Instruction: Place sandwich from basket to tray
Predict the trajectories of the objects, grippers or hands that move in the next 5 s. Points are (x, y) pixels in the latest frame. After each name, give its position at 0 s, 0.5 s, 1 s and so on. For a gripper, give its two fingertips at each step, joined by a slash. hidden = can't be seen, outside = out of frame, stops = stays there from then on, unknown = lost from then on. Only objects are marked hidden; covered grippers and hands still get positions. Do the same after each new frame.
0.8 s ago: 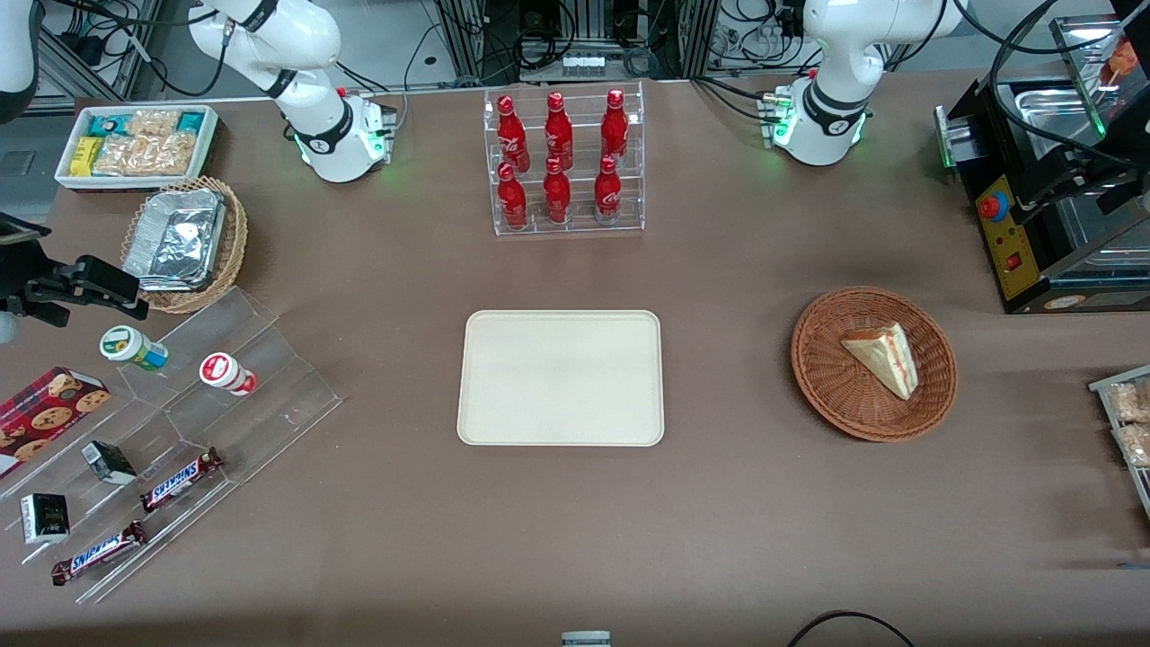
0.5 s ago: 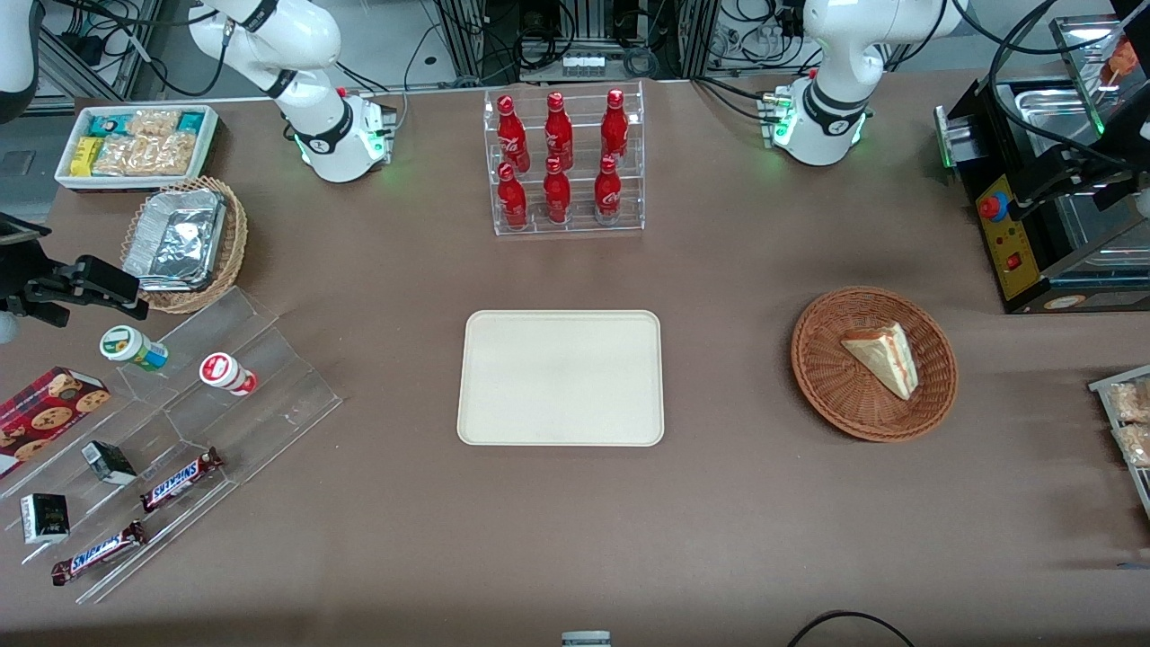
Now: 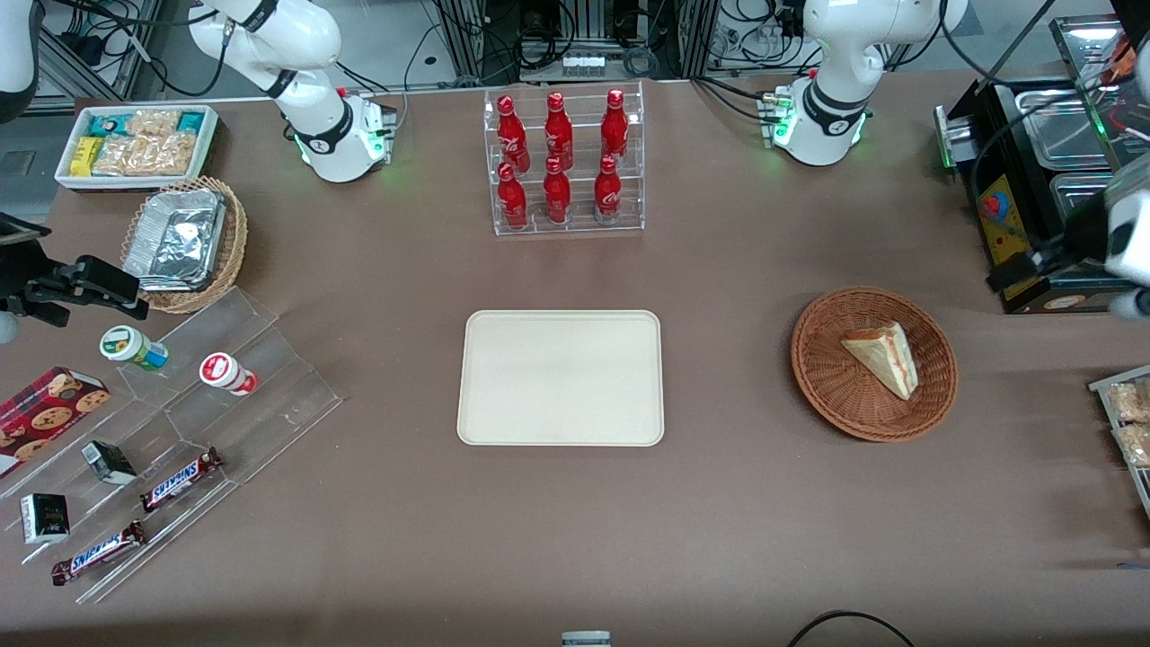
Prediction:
triangular sandwich: (884, 358) (884, 358) (884, 358) (884, 358) (884, 358) (888, 345) (826, 326) (700, 329) (631, 350) (612, 374) (608, 388)
gripper: (992, 286)/(1054, 260) (952, 338)/(992, 303) (909, 360)/(936, 322) (875, 362)/(903, 327) (870, 362)/(893, 333) (884, 343)/(894, 333) (829, 298)/(838, 294) (685, 291)/(695, 289) (622, 321)/(630, 320) (605, 346)/(613, 345) (604, 362)/(612, 361)

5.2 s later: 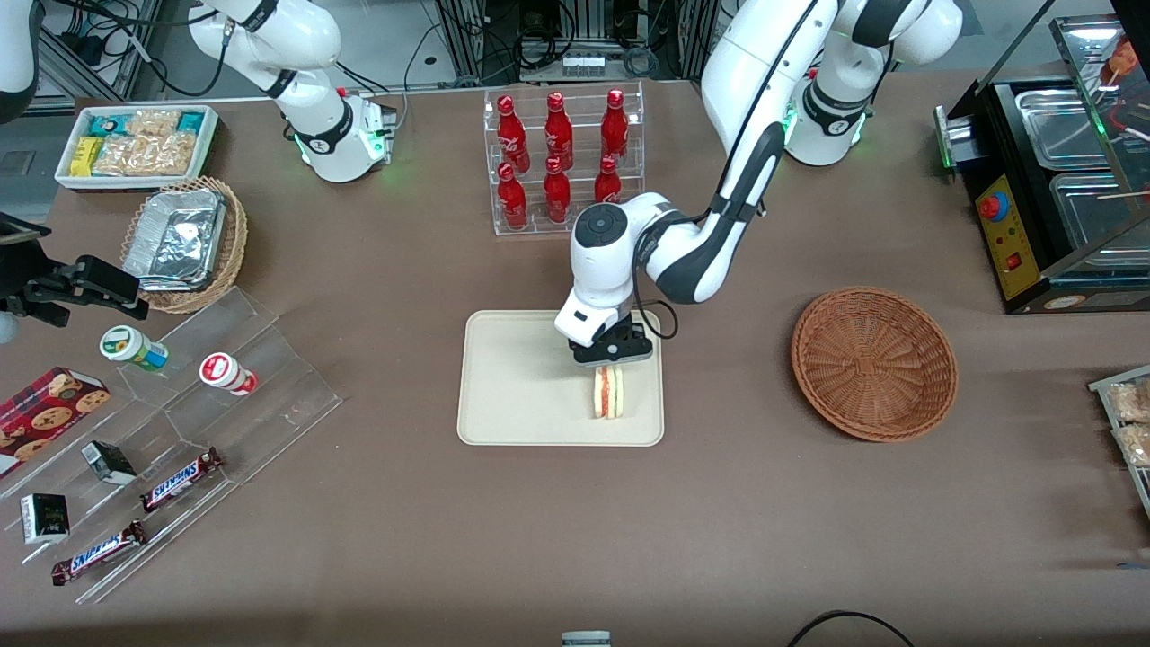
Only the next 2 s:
gripper: (604, 365)/(612, 363) (595, 371)/(622, 367) (603, 362)/(655, 347) (701, 334)/(757, 307) (826, 311)/(890, 286)

